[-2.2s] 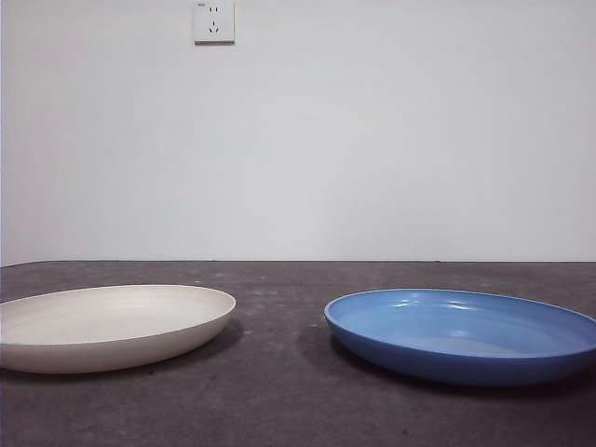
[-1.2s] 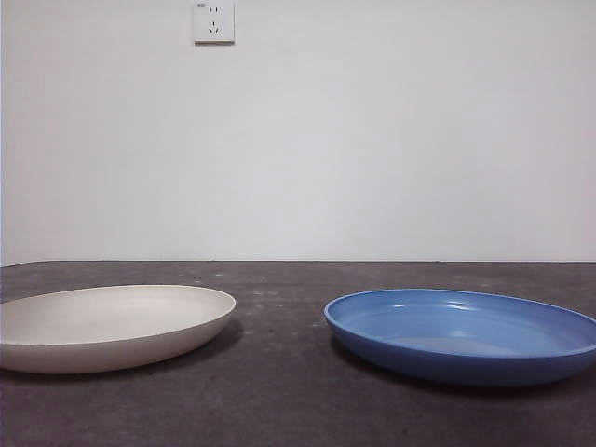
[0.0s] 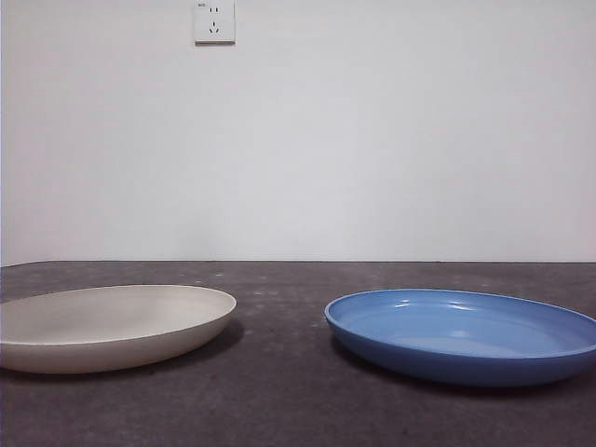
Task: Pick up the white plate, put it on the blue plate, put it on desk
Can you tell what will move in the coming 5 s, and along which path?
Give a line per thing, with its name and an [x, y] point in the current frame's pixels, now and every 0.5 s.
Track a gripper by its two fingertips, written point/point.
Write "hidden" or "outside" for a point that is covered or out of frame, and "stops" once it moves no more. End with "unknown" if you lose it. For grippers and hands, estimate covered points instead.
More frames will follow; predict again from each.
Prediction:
white plate: [106, 329] [106, 329] [106, 329] [106, 329] [106, 329] [106, 329] [112, 329] [120, 325] [145, 270] [265, 190] [399, 244]
left gripper: outside outside [60, 29]/[0, 70] [64, 126]/[0, 165] [69, 228]/[0, 264] [72, 270]/[0, 306] [49, 298]/[4, 320] [24, 321]/[9, 327] [51, 254]/[35, 260] [169, 175]/[156, 183] [288, 225]/[275, 233]

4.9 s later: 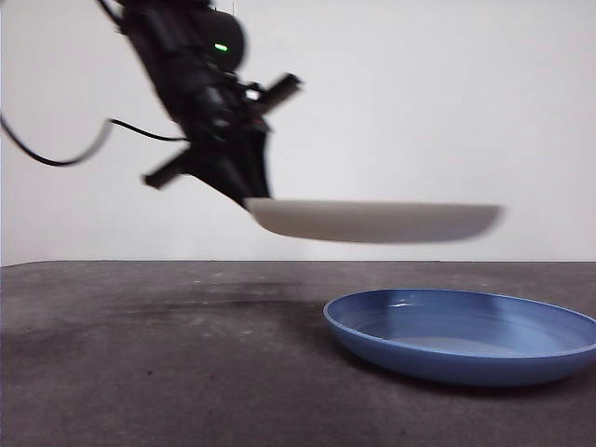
white plate: [374, 221] [459, 301] [468, 311] [469, 316] [457, 318] stops
left gripper: [267, 204]/[255, 213] [338, 277]/[323, 282] [353, 296]/[338, 297] [355, 304]/[341, 303] [384, 257]/[322, 284] [377, 144]/[301, 192] outside outside outside outside outside
right gripper: outside outside outside outside outside outside outside outside [552, 150]/[594, 190] [498, 233]/[592, 274] [489, 286]/[582, 322]

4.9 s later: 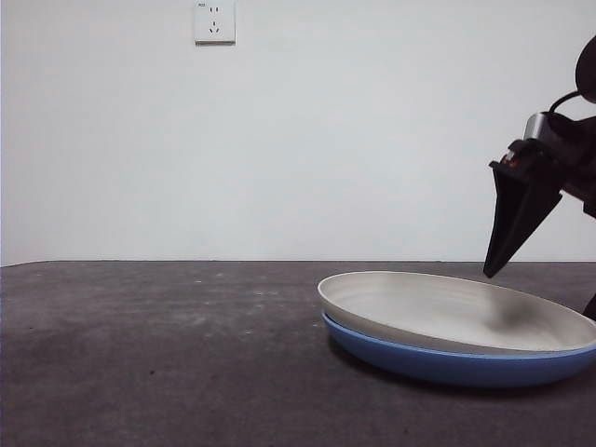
white plate: [457, 318] [455, 318] [444, 316] [394, 274] [316, 236] [284, 267] [283, 305] stops
blue plate: [462, 339] [460, 338] [450, 336] [401, 291] [323, 251] [289, 281] [287, 322] [289, 327] stops
right gripper: [488, 277]/[582, 318] [497, 305]/[578, 330] [525, 314]/[562, 323] [492, 278]/[507, 279] [416, 239]/[429, 240] [385, 266]/[399, 268] [377, 303]/[403, 310] [375, 265]/[442, 287] [436, 102]/[533, 137] outside outside

